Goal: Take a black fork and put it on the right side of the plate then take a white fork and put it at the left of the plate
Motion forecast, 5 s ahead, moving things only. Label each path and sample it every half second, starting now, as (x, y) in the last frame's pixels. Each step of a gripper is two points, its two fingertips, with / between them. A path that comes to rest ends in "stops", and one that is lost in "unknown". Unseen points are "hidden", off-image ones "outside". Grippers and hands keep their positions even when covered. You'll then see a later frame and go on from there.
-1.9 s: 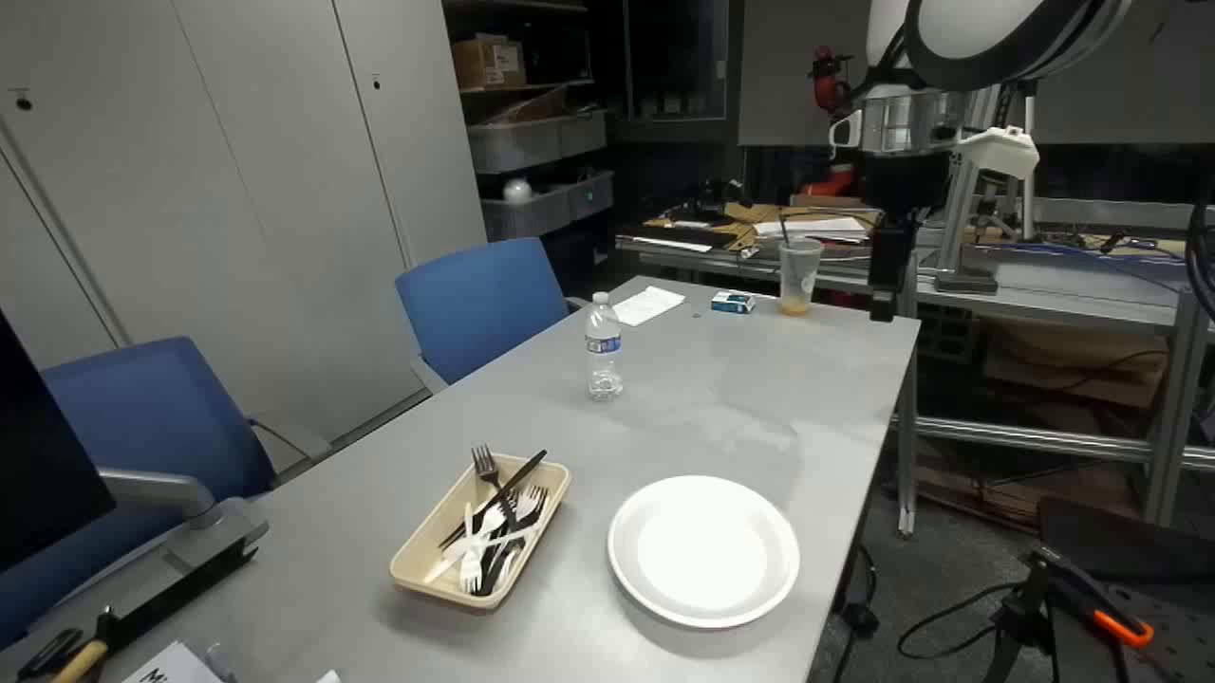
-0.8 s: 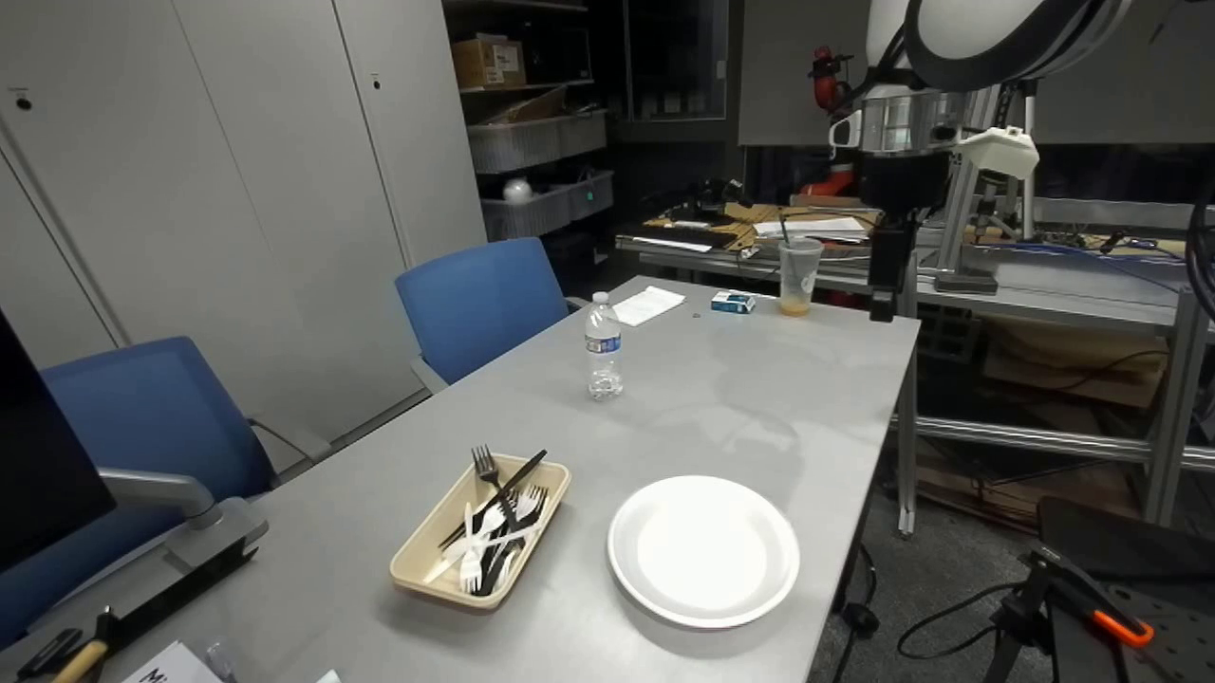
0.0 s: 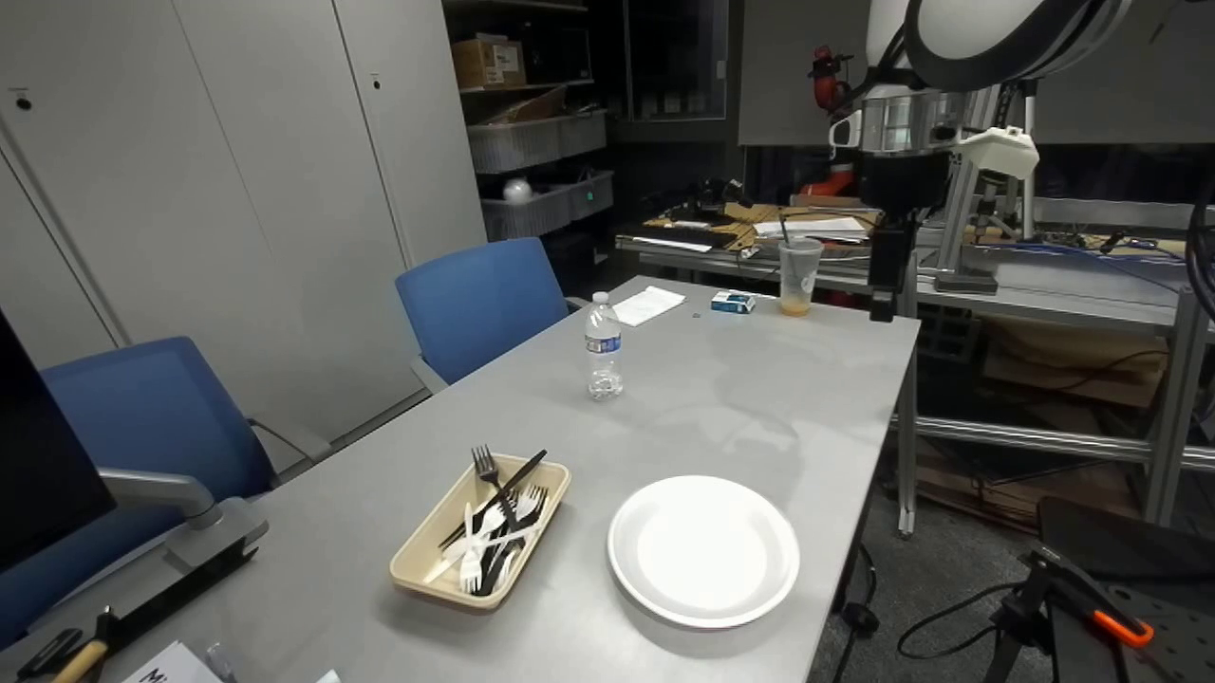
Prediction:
gripper: (893, 291)/(883, 318) (893, 291)/(883, 318) (891, 294)/(882, 321) (863, 306)/(857, 338) (793, 312)/(786, 345) (714, 321)/(700, 357) (702, 318)/(687, 355) (688, 331)/(675, 371) (601, 367)/(590, 420) (547, 397)/(531, 455) (547, 400)/(532, 458)

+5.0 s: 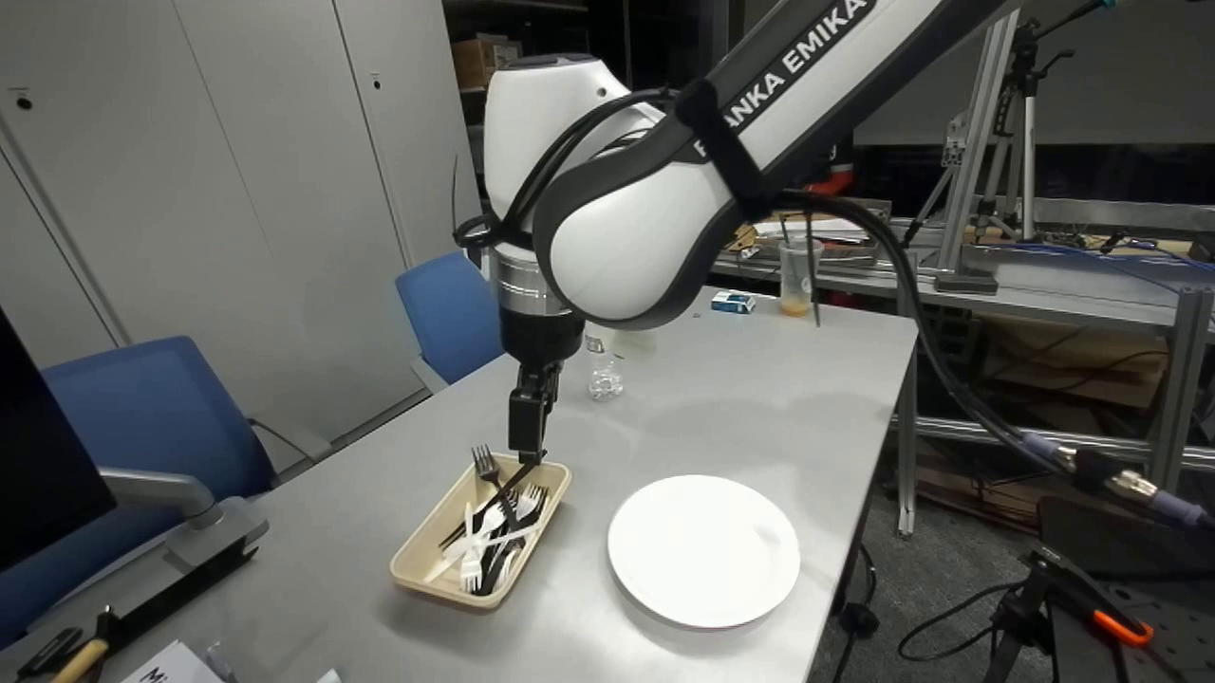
black plastic fork: (494, 499) (494, 499) (494, 499) (494, 499) (494, 499) (494, 499) (492, 498) (489, 493) (482, 474) (507, 430) (593, 406)
gripper: (547, 400)/(532, 458) (549, 449)/(553, 511) (517, 456)/(529, 515) (520, 451)/(532, 506) (511, 452)/(522, 505) (510, 457)/(522, 507) (510, 472)/(518, 508) (512, 489)/(513, 494) (505, 474)/(506, 477) (528, 428)/(528, 431) (609, 404)/(609, 406)

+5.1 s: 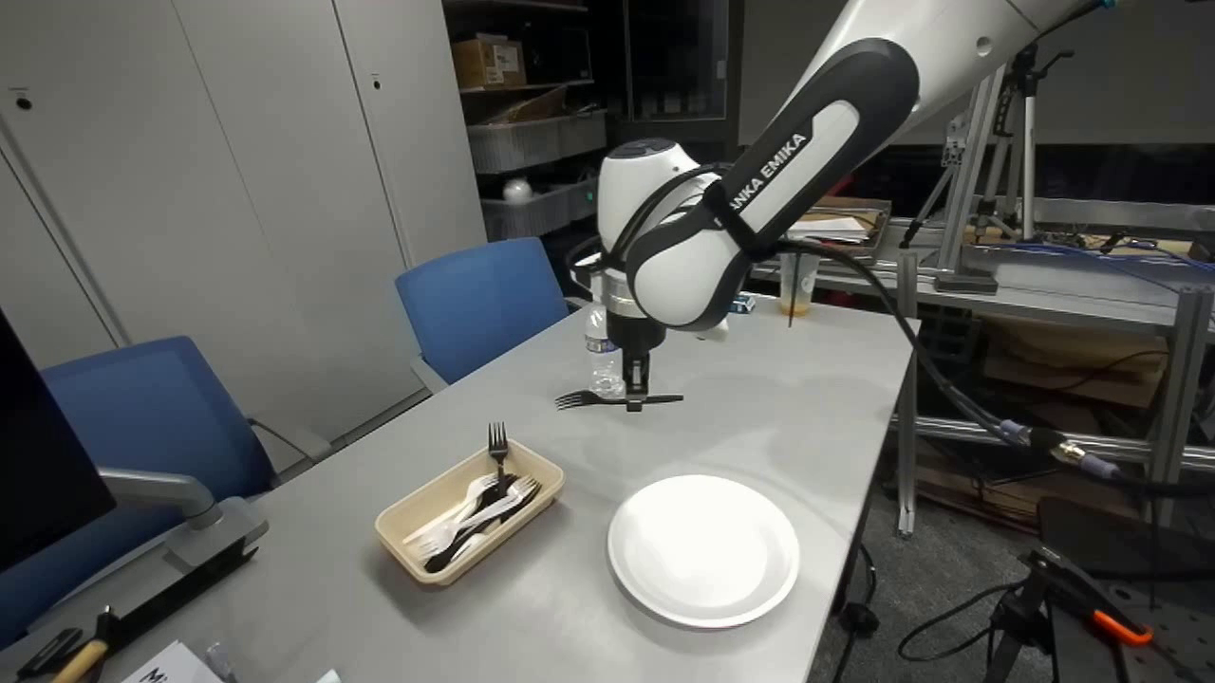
black plastic fork: (617, 400) (697, 427) (735, 452) (739, 448) (748, 450) (755, 440) (762, 430) (743, 448) (734, 459) stops
gripper: (634, 406)/(634, 408) (714, 435)/(714, 438) (749, 465)/(747, 467) (752, 463)/(750, 465) (760, 464)/(759, 466) (762, 463)/(760, 465) (775, 442)/(774, 443) (751, 462)/(750, 464) (743, 473)/(742, 474) (749, 469)/(745, 474) (766, 457)/(746, 479)

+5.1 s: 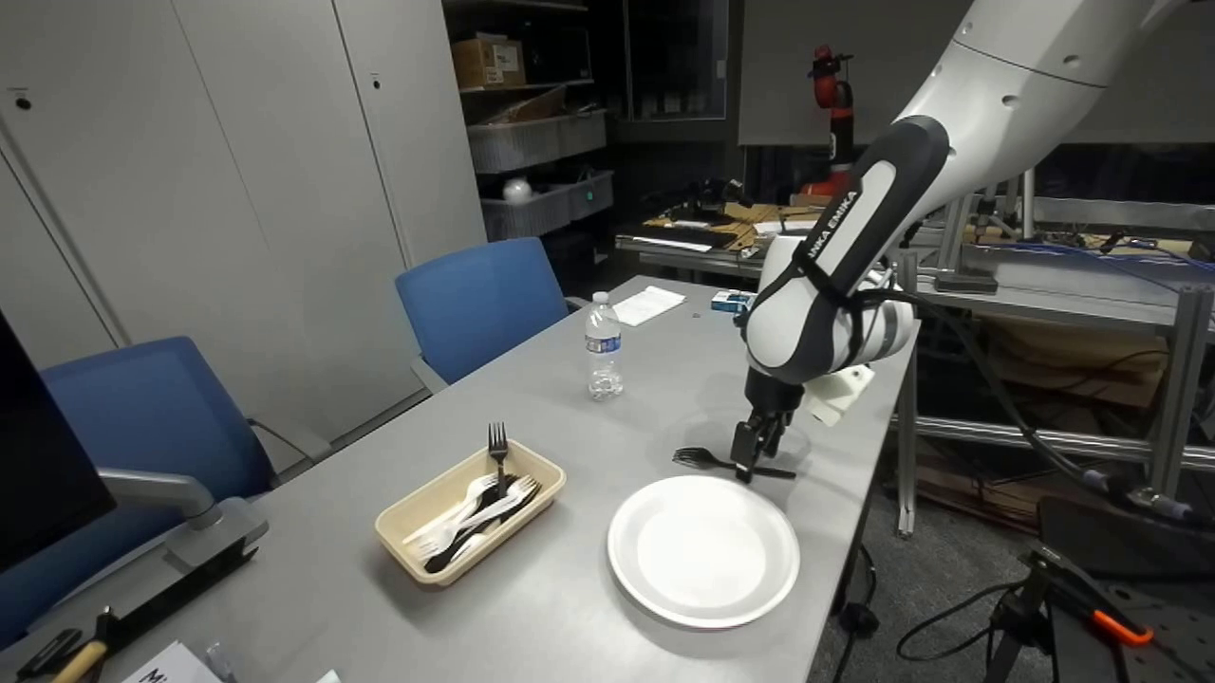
black plastic fork: (499, 469) (499, 469) (499, 469) (499, 469) (499, 469) (499, 469) (499, 469) (499, 469) (499, 469) (503, 471) (520, 482)
gripper: (769, 454)/(746, 479) (770, 435)/(744, 463) (741, 406)/(715, 435) (682, 398)/(654, 431) (620, 401)/(584, 436) (584, 411)/(542, 444) (595, 414)/(555, 447) (572, 428)/(532, 466) (546, 465)/(504, 508) (530, 486)/(489, 530) (546, 496)/(507, 540)

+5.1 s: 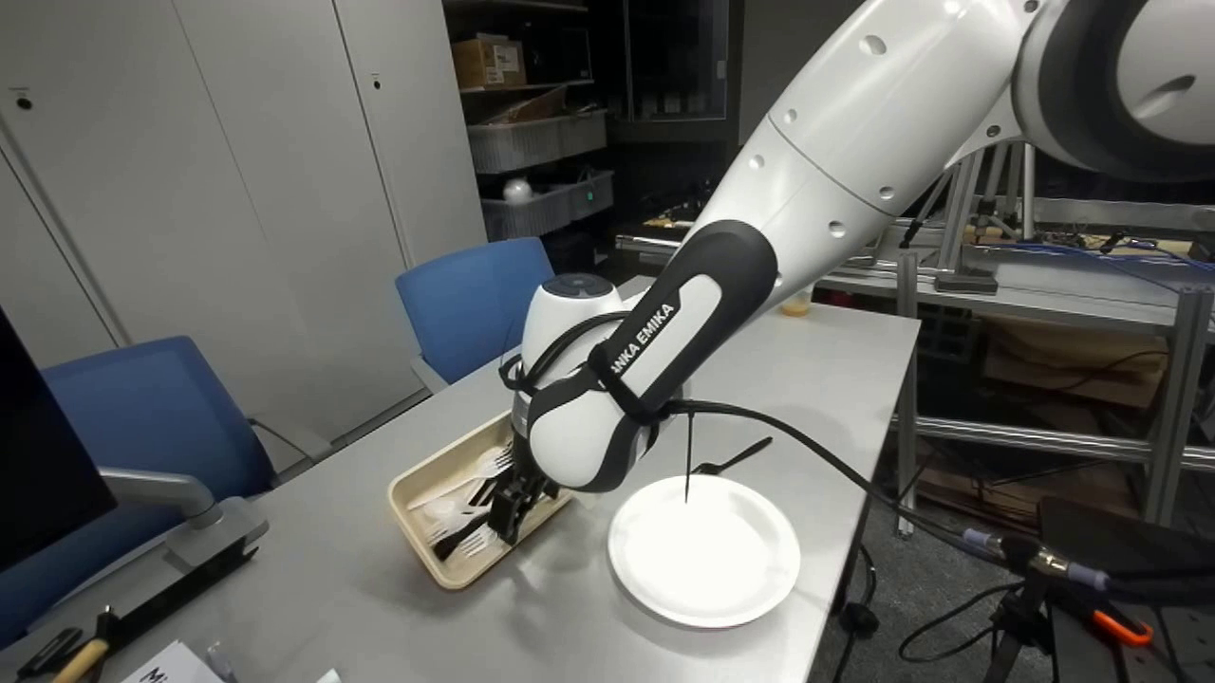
white plastic fork: (482, 505) (482, 506) (486, 507) (486, 507) (489, 507) (492, 507) (496, 512) (511, 532) (523, 553) stops
beige cutlery tray: (480, 499) (475, 494) (480, 497) (480, 497) (483, 496) (485, 494) (489, 502) (505, 526) (520, 545) stops
black plastic fork: (522, 484) (529, 487) (534, 488) (534, 488) (535, 488) (537, 488) (542, 493) (563, 509) (583, 522) stops
gripper: (549, 496)/(510, 539) (545, 488)/(505, 530) (526, 478)/(484, 520) (515, 463)/(472, 502) (520, 473)/(478, 512) (542, 482)/(503, 520) (548, 490)/(510, 527) (562, 511)/(527, 554) (582, 520)/(551, 566) (574, 496)/(547, 545) (568, 508)/(543, 558)

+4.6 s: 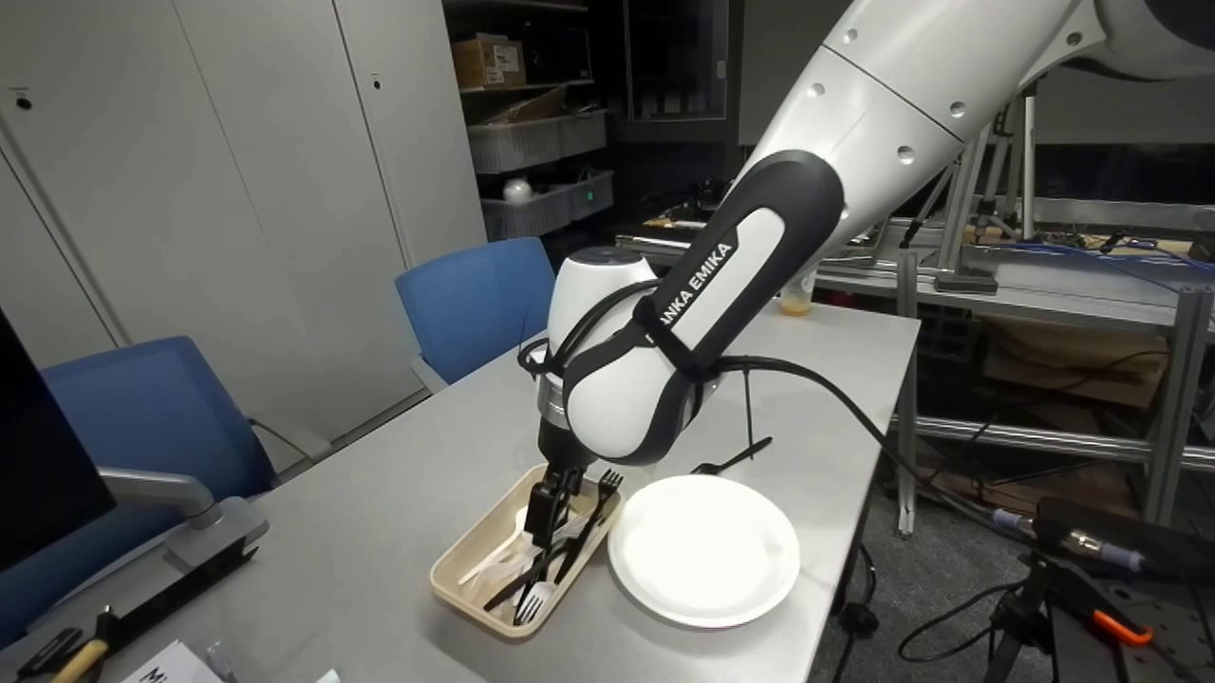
white plastic fork: (526, 558) (526, 558) (526, 556) (531, 550) (529, 526) (526, 497) (584, 528) (651, 592) (678, 632) (667, 637) (656, 641)
gripper: (571, 495)/(543, 544) (568, 511)/(544, 559) (561, 532)/(552, 551) (558, 537)/(557, 540) (549, 524)/(548, 526) (537, 483)/(536, 485) (592, 506)/(590, 508) (674, 574)/(673, 577) (692, 644)/(691, 646) (649, 635)/(647, 637) (658, 623)/(656, 625)

